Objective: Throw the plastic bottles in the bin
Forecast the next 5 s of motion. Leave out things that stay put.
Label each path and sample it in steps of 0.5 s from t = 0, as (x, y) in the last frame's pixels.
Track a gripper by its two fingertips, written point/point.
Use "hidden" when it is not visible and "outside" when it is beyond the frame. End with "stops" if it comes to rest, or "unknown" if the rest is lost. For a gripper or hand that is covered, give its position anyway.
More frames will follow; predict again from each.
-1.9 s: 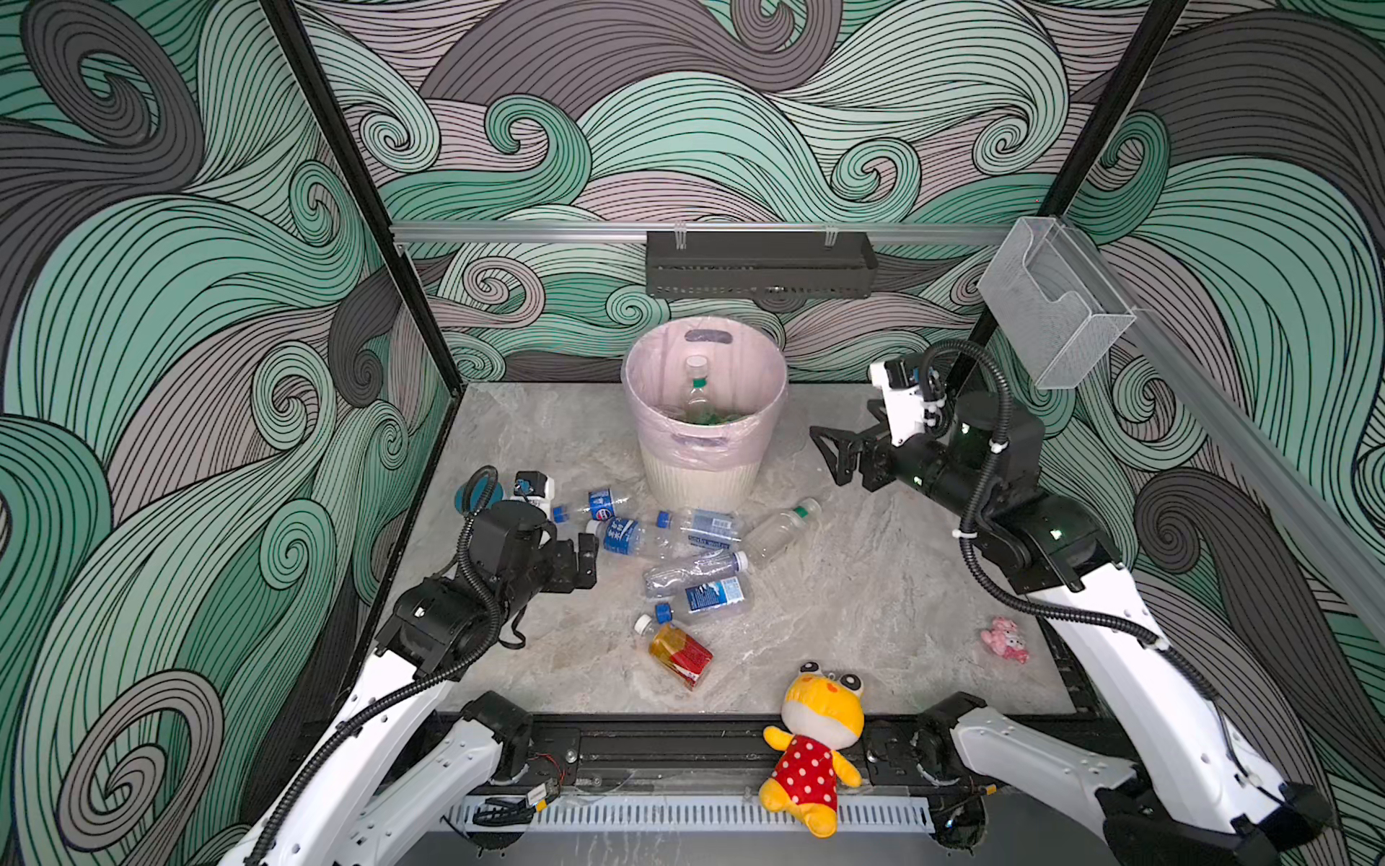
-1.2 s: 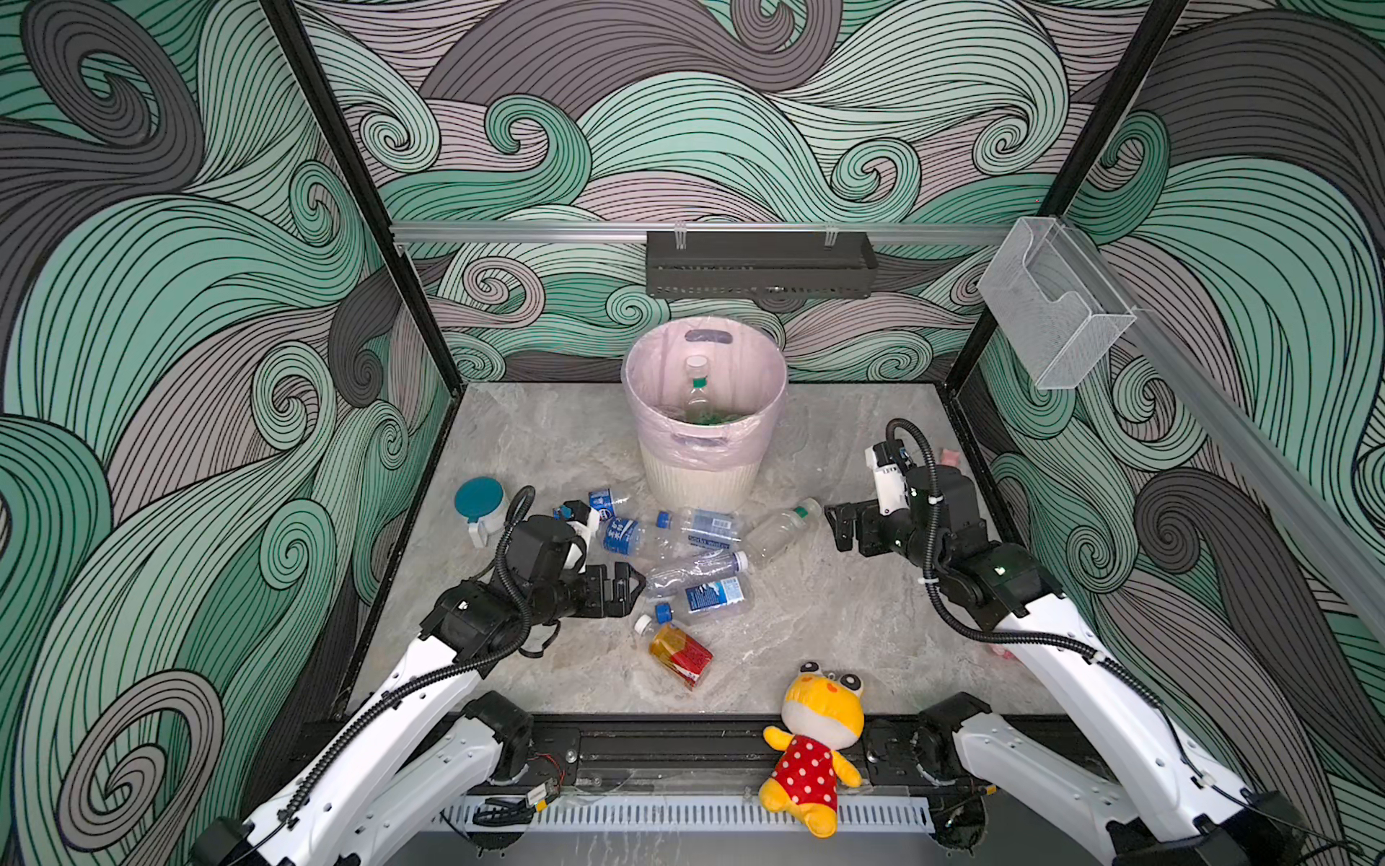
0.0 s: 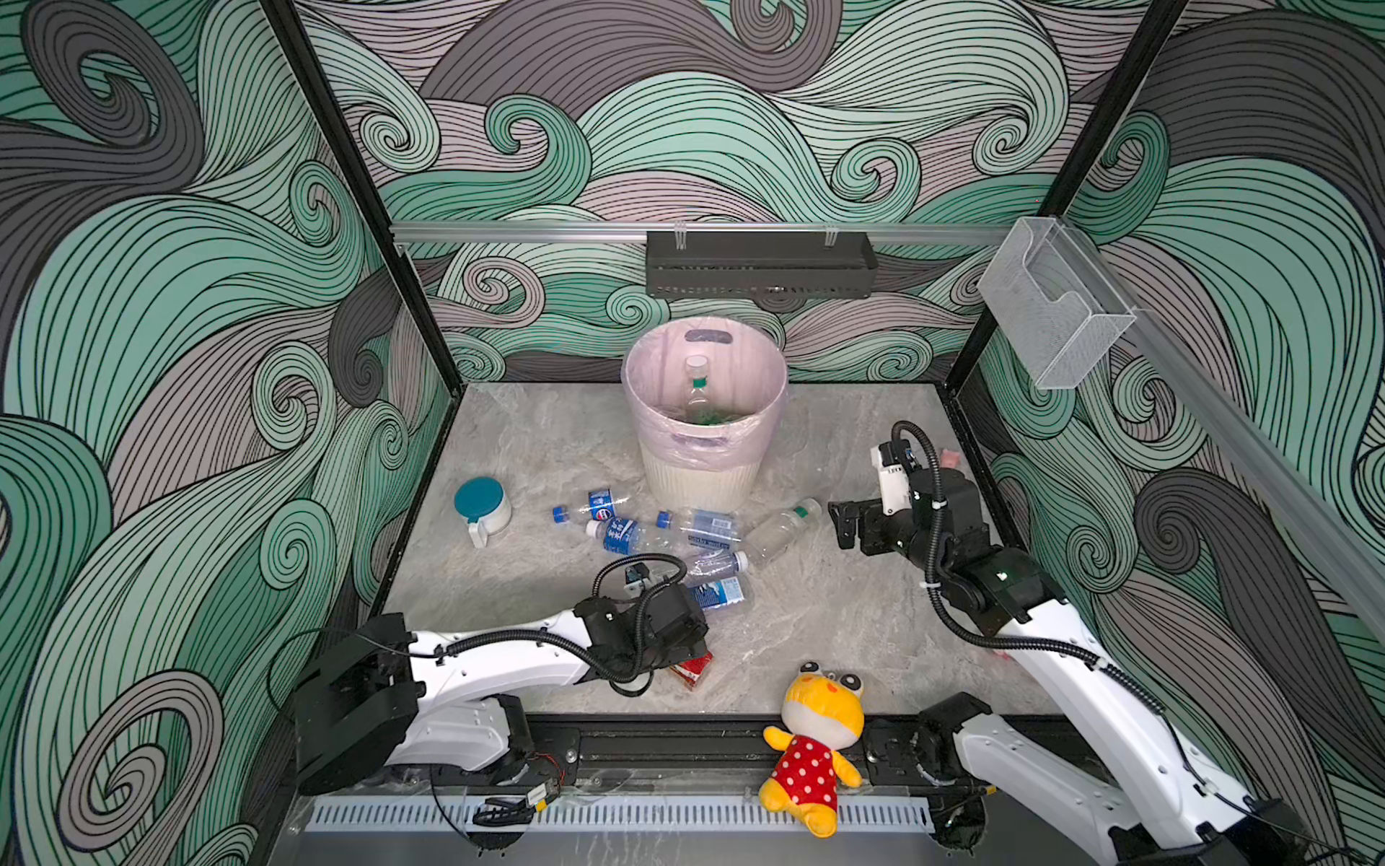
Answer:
amber bottle with red label: (675, 652) (671, 658) (647, 658) (593, 615) (563, 572) (680, 370) (692, 396) stops
clear bottle with green neck band: (777, 530) (777, 530) (777, 530) (777, 530) (777, 530) (777, 530) (777, 530) (777, 530) (784, 534) (805, 535) (811, 524)
left gripper: (692, 637)/(667, 662) (692, 649)/(656, 662) (671, 652)/(632, 660) (619, 613)/(584, 630) (582, 567)/(552, 580) (702, 354)/(672, 373) (684, 390)/(679, 430) (607, 485)/(605, 528) (575, 525)/(574, 574) (569, 534)/(569, 586) (567, 538)/(567, 588)
right gripper: (831, 504)/(844, 548) (833, 509)/(846, 552) (833, 509)/(846, 552) (831, 509)/(844, 552) (829, 513)/(842, 554) (827, 523)/(842, 564) (817, 528)/(830, 565) (796, 514)/(795, 547) (778, 508)/(776, 540) (789, 517)/(793, 549) (802, 516)/(809, 547)

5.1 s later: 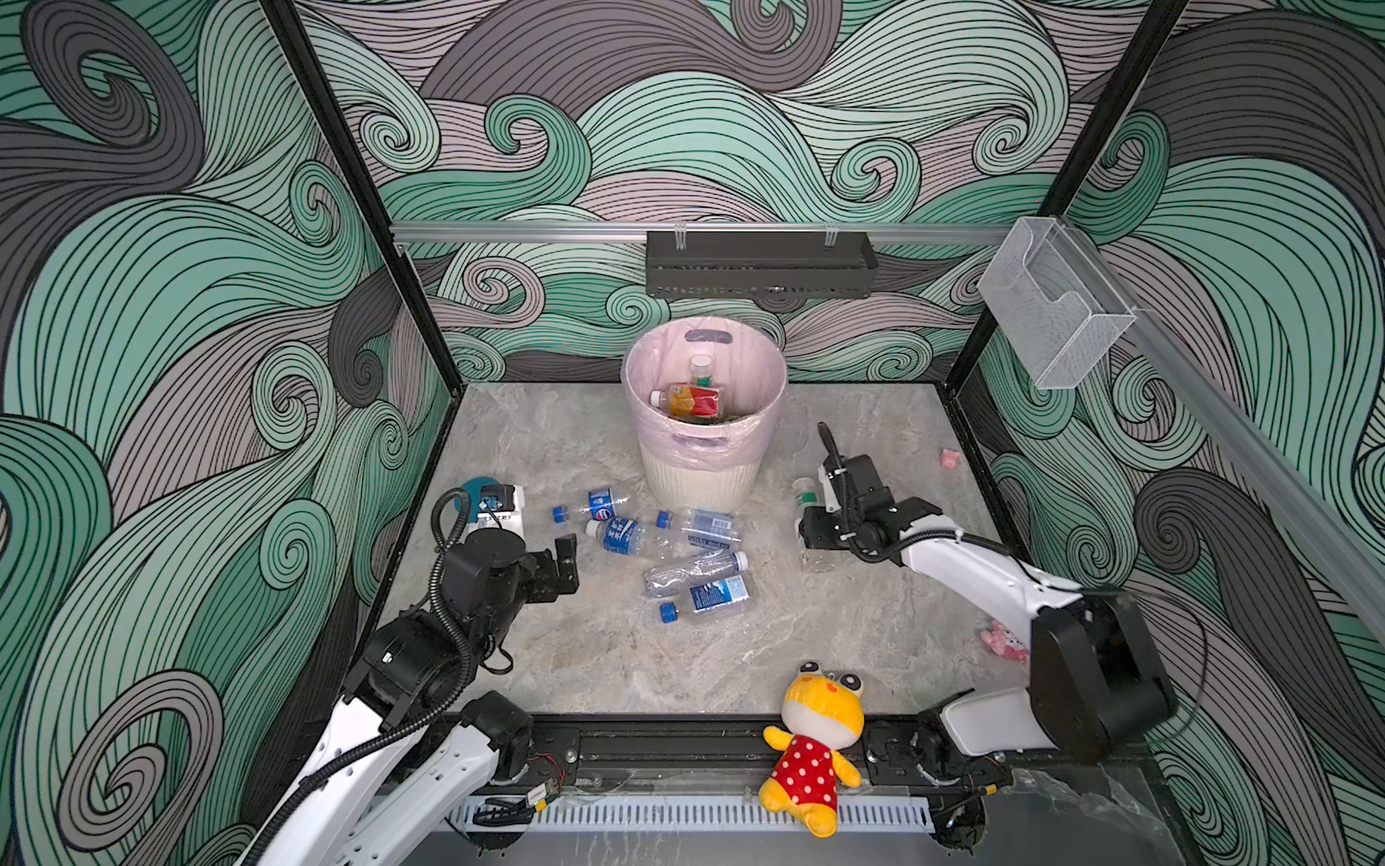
clear bottle with green neck band: (811, 522) (811, 455) (755, 351) (706, 407) stops
left gripper: (567, 539)/(567, 589) (565, 539)/(567, 591) (563, 543)/(563, 595) (569, 552)/(569, 602) (584, 549)/(583, 599) (602, 536)/(596, 582) (621, 522)/(610, 563) (615, 509)/(602, 542) (609, 497)/(593, 521) (604, 494)/(599, 520) (587, 495)/(573, 516)
right gripper: (805, 515)/(811, 546) (803, 468)/(827, 504) (744, 362)/(775, 403) (731, 394)/(764, 437) (760, 519)/(799, 555) (766, 548)/(804, 581) (768, 563)/(805, 593) (780, 558)/(814, 596) (791, 552)/(824, 599) stops

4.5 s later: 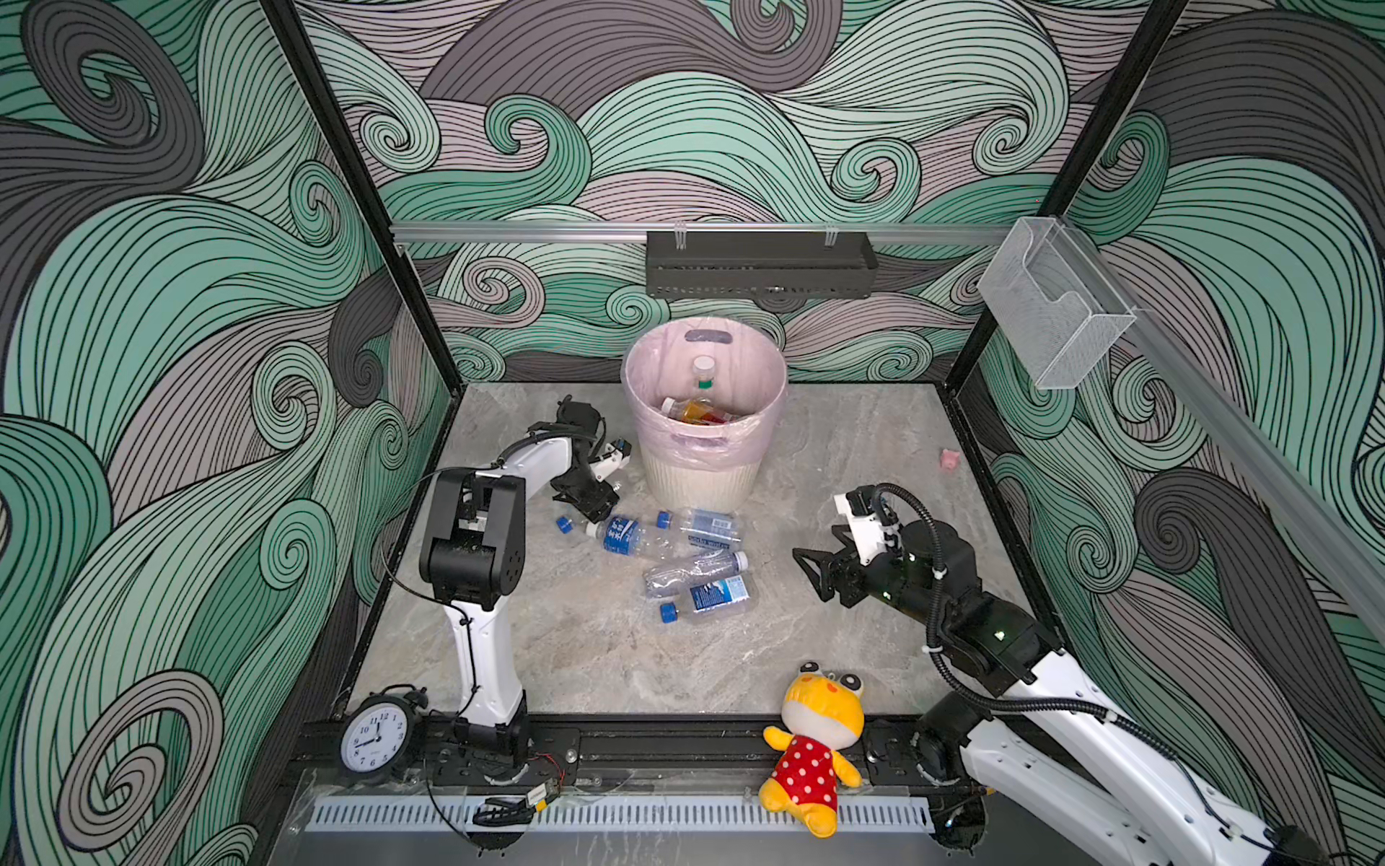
blue-capped bottle with dark blue label: (595, 500) (576, 499) (557, 497) (539, 511) (539, 554) (612, 357) (685, 382) (719, 394) stops
left gripper: (604, 494)/(599, 520) (587, 495)/(573, 516) (570, 497)/(547, 512) (556, 517)/(526, 526) (558, 565)/(526, 574) (632, 370)/(599, 383) (619, 410)/(598, 453) (604, 469)/(590, 526) (593, 522)/(583, 576) (587, 545)/(580, 597) (585, 546)/(578, 598)
right gripper: (794, 552)/(827, 600) (793, 550)/(824, 597) (791, 549)/(820, 595) (788, 546)/(814, 591) (783, 537)/(807, 580) (781, 533)/(805, 576) (780, 534)/(807, 577) (766, 552)/(797, 589) (740, 589)/(778, 611) (719, 600)/(746, 622) (710, 594)/(724, 622)

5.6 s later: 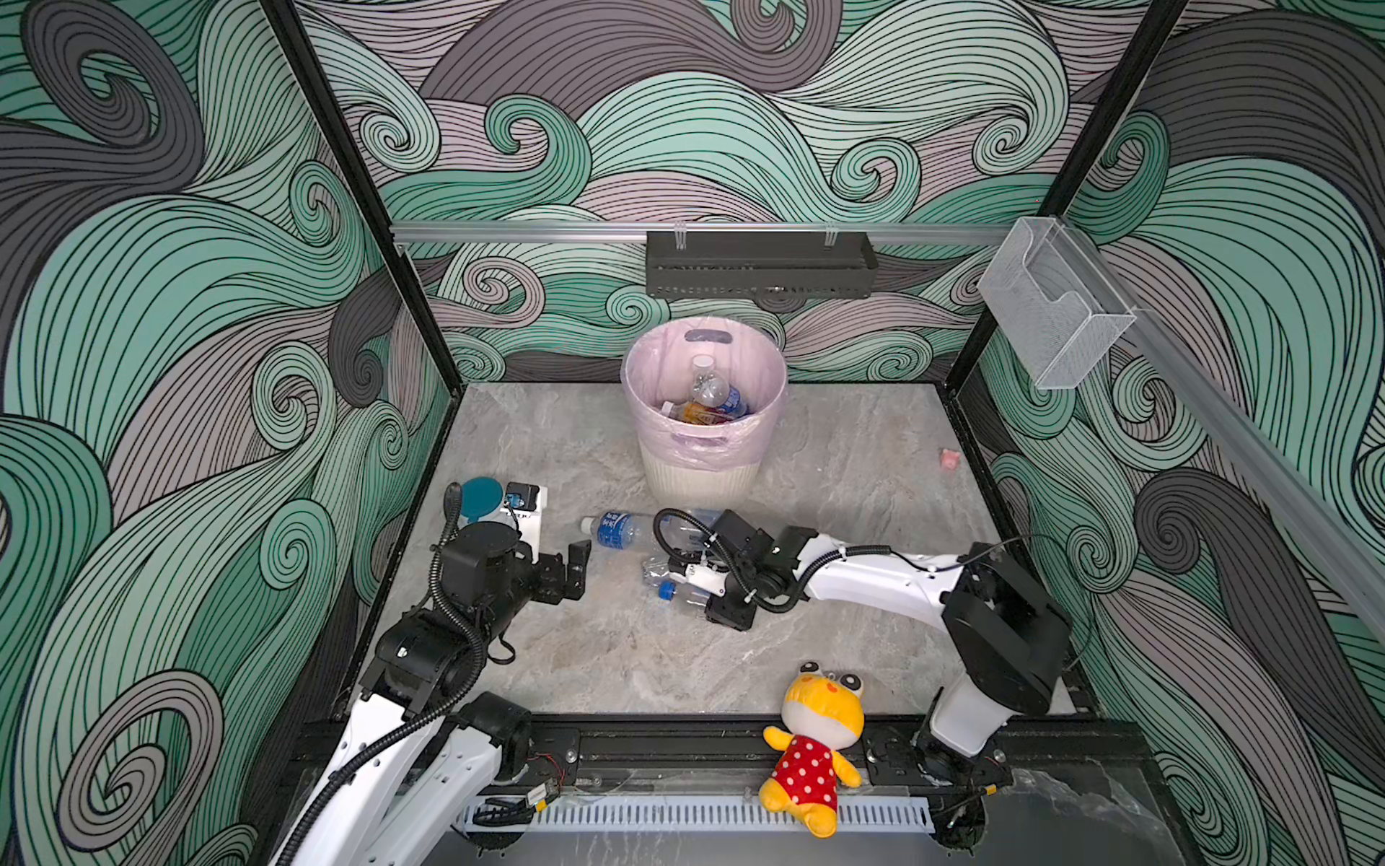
blue-capped bottle with blue and white label: (706, 595) (746, 534) (840, 515) (796, 475) (676, 389) stops
left gripper: (582, 543)/(576, 595) (578, 539)/(574, 592) (578, 537)/(576, 587) (578, 538)/(576, 588) (581, 533)/(578, 584) (586, 520)/(584, 568) (598, 505)/(597, 549) (614, 507)/(607, 545) (630, 514)/(614, 545) (640, 518)/(619, 553) (631, 516)/(604, 546)
right gripper: (716, 591)/(723, 621) (745, 554)/(778, 582) (827, 535)/(855, 578) (798, 474)/(825, 520) (739, 367)/(768, 412) (804, 473)/(834, 527) (816, 533)/(840, 580) stops

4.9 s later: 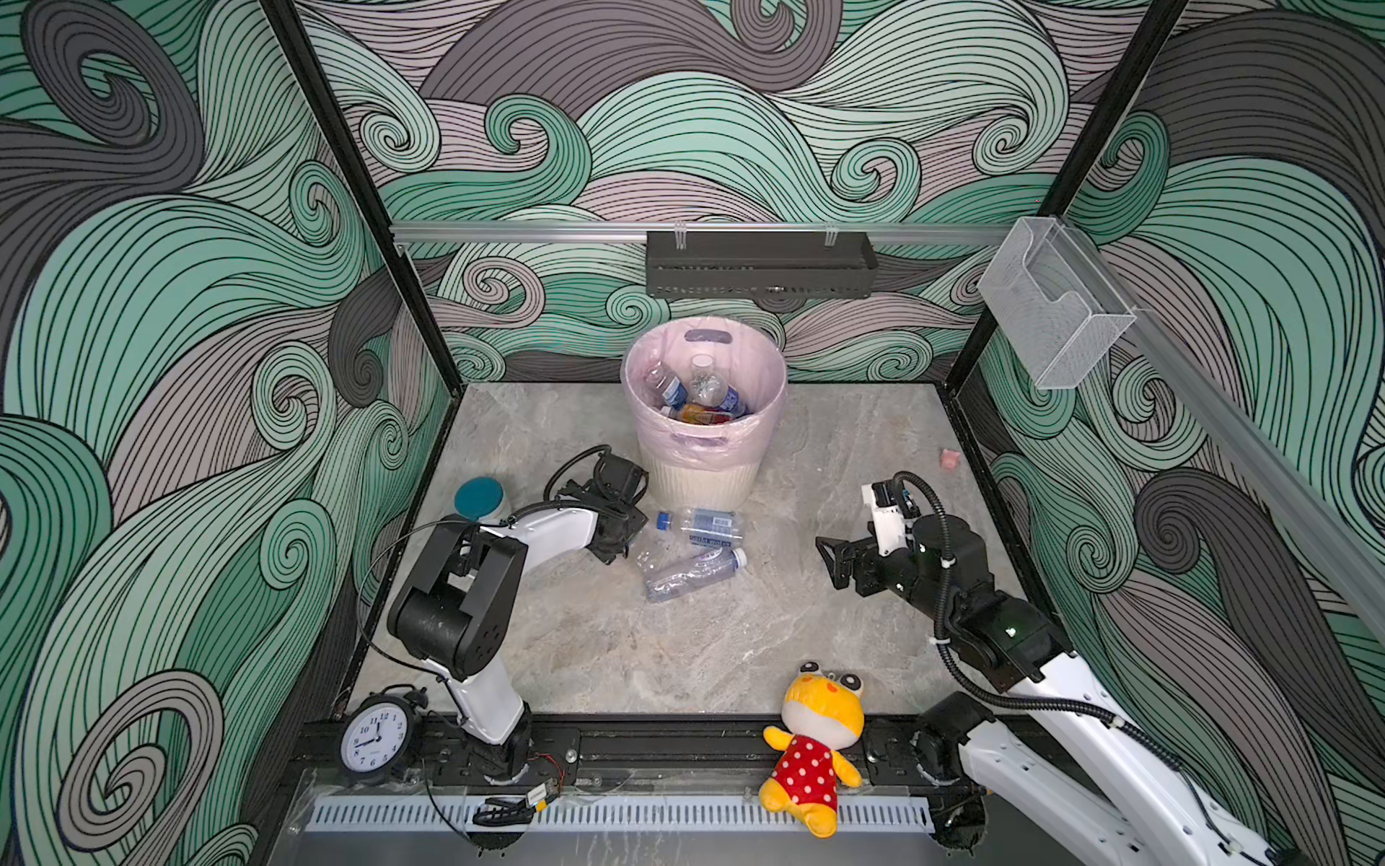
white-capped bottle with blue label: (621, 533) (583, 492) (572, 489) (621, 353) (719, 403) (723, 414) stops
clear unlabelled bottle: (692, 572) (692, 572) (692, 572) (692, 572) (692, 572) (692, 572) (692, 572) (695, 574) (697, 577) (723, 567) (811, 533)
left gripper: (636, 522)/(610, 554) (608, 491)/(578, 512) (594, 495)/(564, 510) (647, 362)/(615, 377) (654, 375)/(643, 427) (576, 507)/(569, 563) (572, 543)/(565, 599) stops
right gripper: (818, 539)/(840, 587) (816, 539)/(840, 587) (811, 541)/(837, 587) (803, 539)/(831, 585) (790, 548)/(827, 593) (731, 582)/(779, 611) (695, 576)/(728, 592) (692, 564)/(703, 595) (698, 566)/(704, 598) (717, 568)/(748, 599) (793, 539)/(834, 590)

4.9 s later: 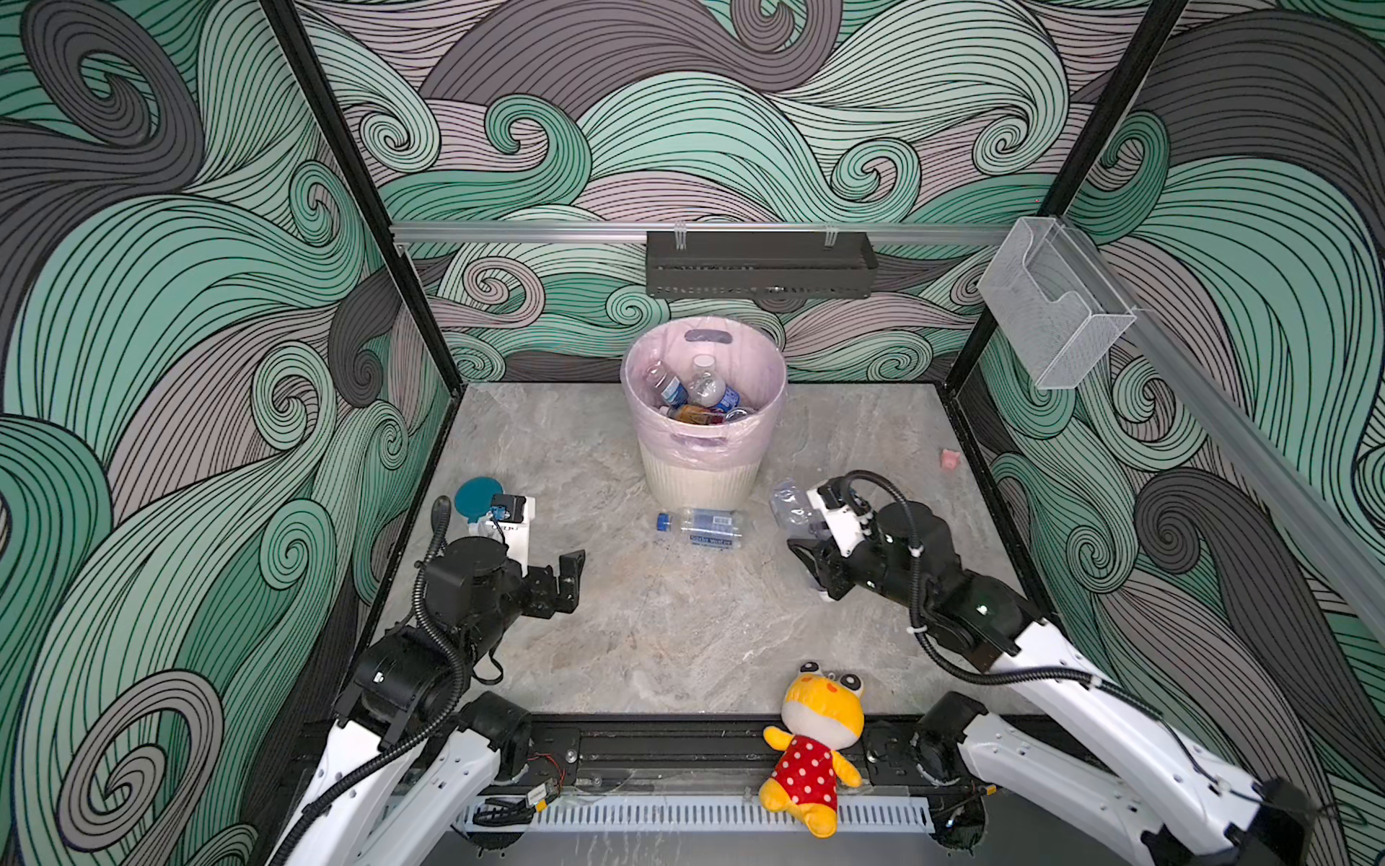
clear unlabelled bottle: (807, 537) (802, 494) (702, 414) (669, 388) stops
left gripper: (576, 552)/(567, 608) (585, 545)/(577, 599) (596, 544)/(584, 596) (621, 524)/(608, 572) (650, 516)/(637, 550) (685, 512)/(674, 543) (643, 514)/(648, 549) (586, 533)/(593, 580) (577, 544)/(580, 596) (571, 552)/(574, 606) (568, 555)/(569, 613)
right gripper: (790, 543)/(831, 593) (802, 499)/(837, 554) (775, 430)/(802, 481) (809, 452)/(829, 504) (817, 498)/(837, 547) (817, 528)/(837, 574) (773, 549)/(801, 583) (731, 543)/(762, 567) (715, 548)/(744, 571) (699, 567)/(731, 589) (681, 557)/(707, 581)

